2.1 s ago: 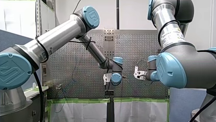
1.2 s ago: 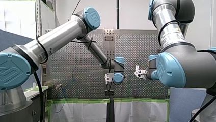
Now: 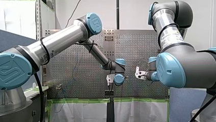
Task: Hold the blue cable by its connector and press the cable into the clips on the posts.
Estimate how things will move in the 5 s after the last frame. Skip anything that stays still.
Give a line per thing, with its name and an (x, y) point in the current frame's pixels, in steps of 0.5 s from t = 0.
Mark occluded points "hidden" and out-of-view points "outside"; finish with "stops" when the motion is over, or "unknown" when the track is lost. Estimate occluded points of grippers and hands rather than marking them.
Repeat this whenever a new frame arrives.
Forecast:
robot's left gripper: (122, 77) (121, 78) (122, 75) (121, 75) (121, 75) (119, 80) (119, 78) (118, 77) (116, 78) (116, 75) (120, 78)

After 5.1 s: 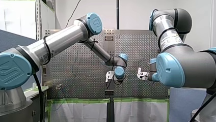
robot's left gripper: (121, 79) (124, 78) (124, 78) (125, 78) (126, 71) (125, 64) (120, 57) (115, 50) (109, 44) (104, 49) (100, 57)
robot's right gripper: (142, 77) (142, 77) (142, 77) (142, 78) (142, 78) (142, 78) (142, 78) (143, 78) (144, 79) (146, 80) (148, 73)

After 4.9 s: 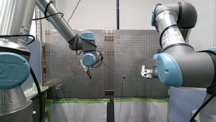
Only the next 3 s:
robot's left gripper: (101, 56) (97, 63) stops
robot's right gripper: (148, 76) (147, 64) stops

